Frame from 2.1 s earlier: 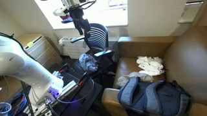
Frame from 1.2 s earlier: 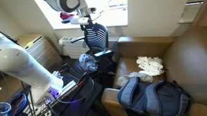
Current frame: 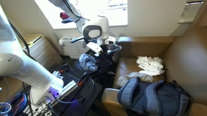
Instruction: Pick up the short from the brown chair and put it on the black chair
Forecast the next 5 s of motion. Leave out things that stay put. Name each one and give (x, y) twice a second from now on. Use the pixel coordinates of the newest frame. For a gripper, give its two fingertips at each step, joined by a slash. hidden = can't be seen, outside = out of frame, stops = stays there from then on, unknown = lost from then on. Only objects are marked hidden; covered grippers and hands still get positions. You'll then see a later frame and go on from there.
khaki shorts: (135, 81) (135, 81) (135, 81) (135, 81) (135, 81) (135, 81) (135, 81) (135, 81) (135, 81) (136, 77) (141, 70)
gripper: (108, 63)/(101, 59) (113, 68)/(109, 62) (115, 75)/(114, 69) (119, 75)/(121, 69) (121, 77)/(125, 71) (125, 77)/(131, 72) (127, 80)/(132, 74) (128, 83)/(132, 78) (129, 80)/(131, 78) (133, 72)/(133, 72) (141, 61)/(141, 60)

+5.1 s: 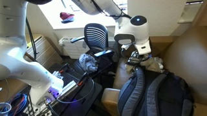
khaki shorts: (143, 68) (146, 62) (156, 50) (164, 33) (147, 30) (131, 27) (114, 25) (95, 25) (86, 24) (76, 26) (85, 34)
gripper: (143, 58)/(143, 57) (142, 54)/(143, 53) (158, 24)/(158, 23) (159, 9)/(160, 8) (134, 10)/(134, 10) outside (97, 3)/(97, 3) (81, 6)/(81, 6) (73, 5)/(73, 4) (64, 8)/(64, 7) (77, 18)/(77, 17)

